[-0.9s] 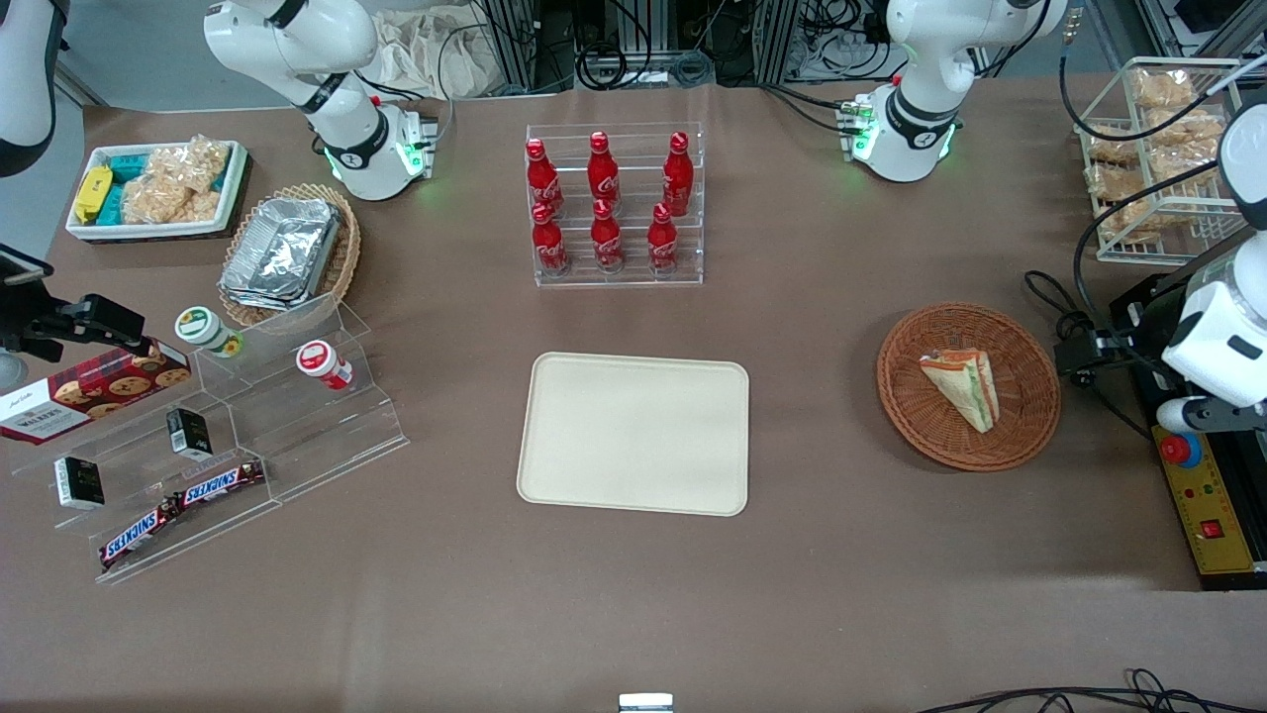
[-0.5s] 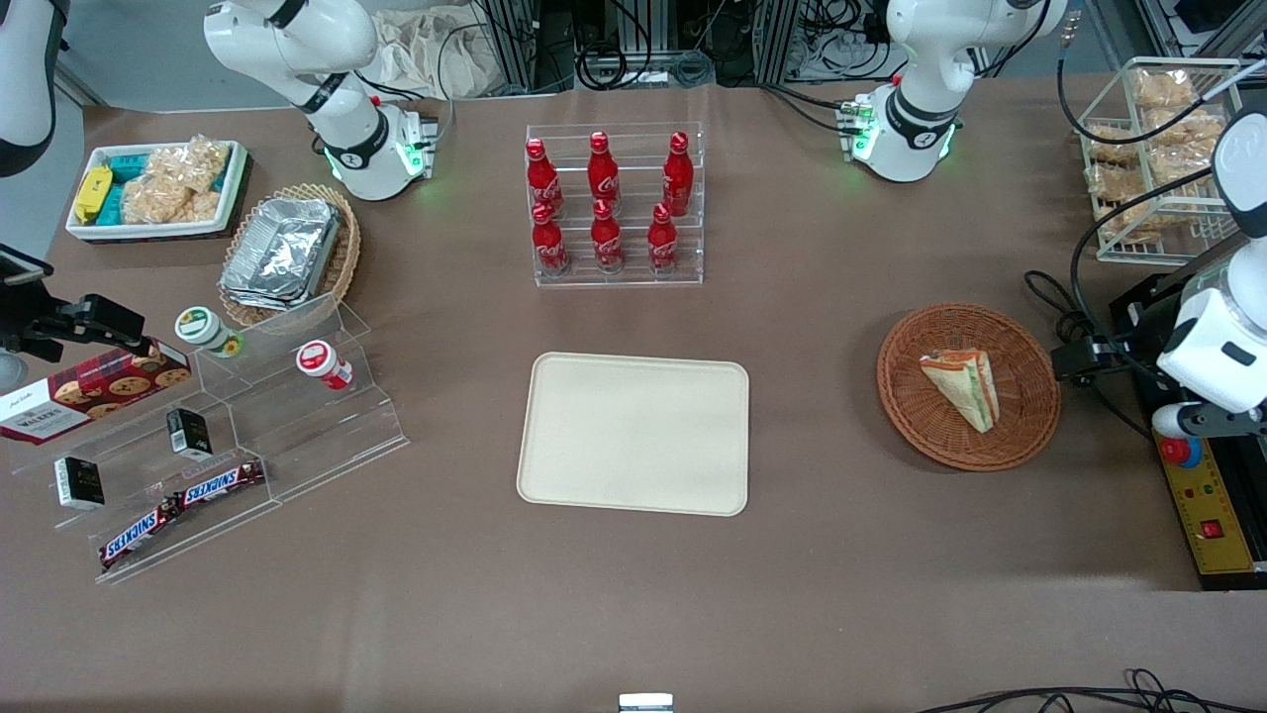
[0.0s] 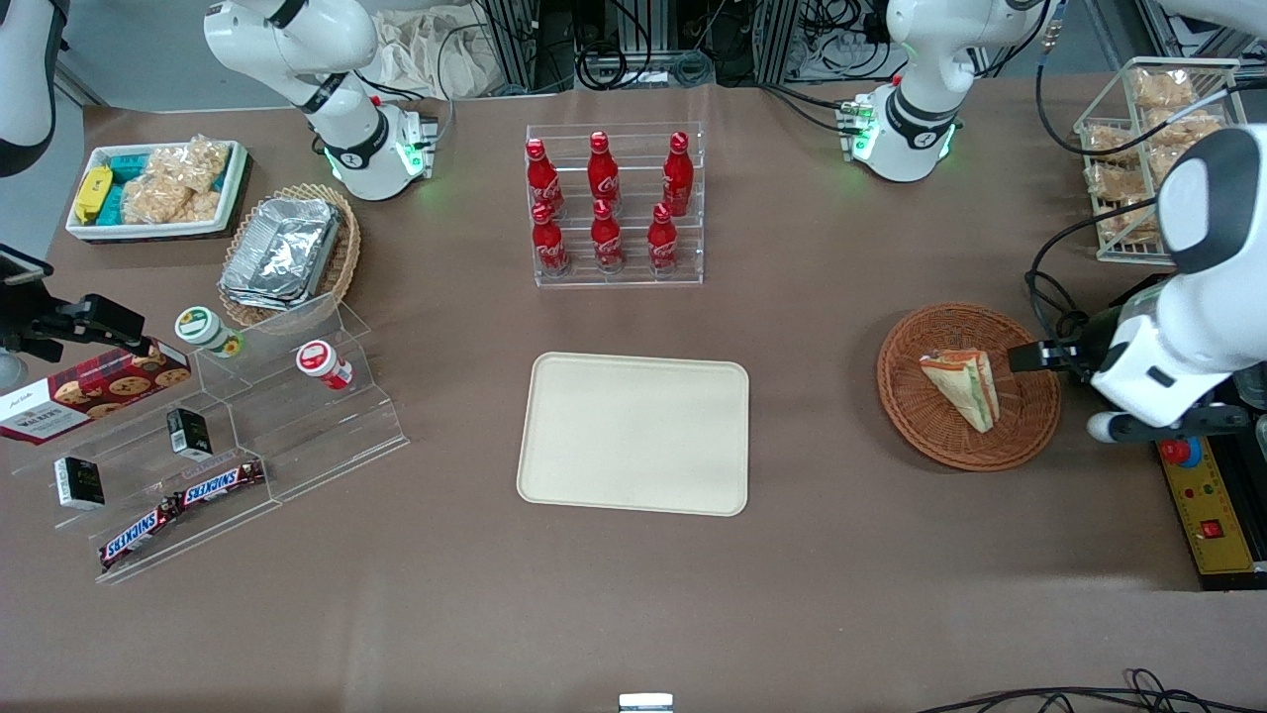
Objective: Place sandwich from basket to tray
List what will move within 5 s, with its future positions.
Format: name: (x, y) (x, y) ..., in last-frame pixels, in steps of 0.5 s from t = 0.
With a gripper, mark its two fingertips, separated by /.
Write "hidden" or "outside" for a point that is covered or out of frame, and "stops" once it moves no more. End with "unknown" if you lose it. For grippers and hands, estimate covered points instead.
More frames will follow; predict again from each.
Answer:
wrapped triangular sandwich: (964, 384) (964, 384) (964, 384) (964, 384) (971, 379) (984, 371) (1013, 358) (999, 355) (909, 370) hidden hidden
gripper: (1018, 373)/(1090, 365) (977, 392)/(1037, 375) (974, 387)/(1022, 365) (963, 400)/(1007, 374) (953, 400)/(991, 375) (965, 388)/(976, 381) (1011, 352)/(1023, 345) (1007, 349)/(1018, 345) (868, 377)/(879, 375) (752, 405)/(763, 405) (711, 422)/(721, 423)

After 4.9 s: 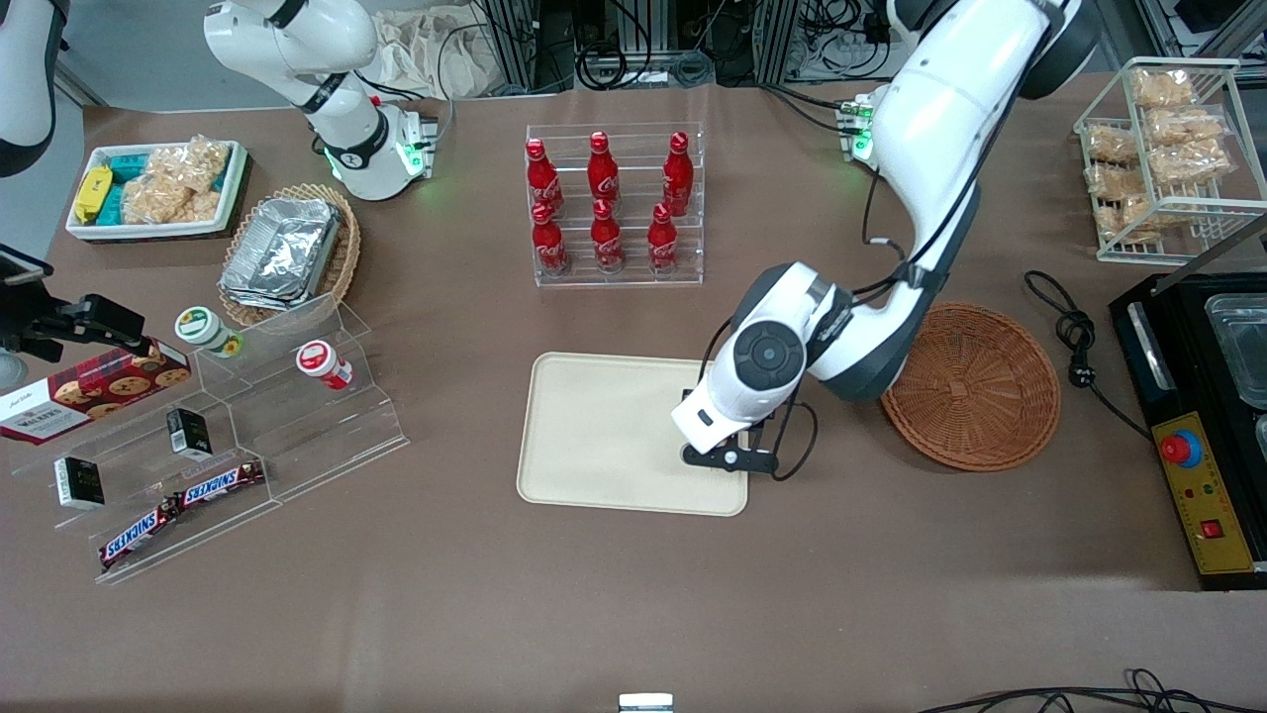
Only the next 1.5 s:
gripper: (715, 420)/(724, 420) (709, 423)/(725, 424) (701, 416)/(752, 420) (769, 427)/(834, 424)

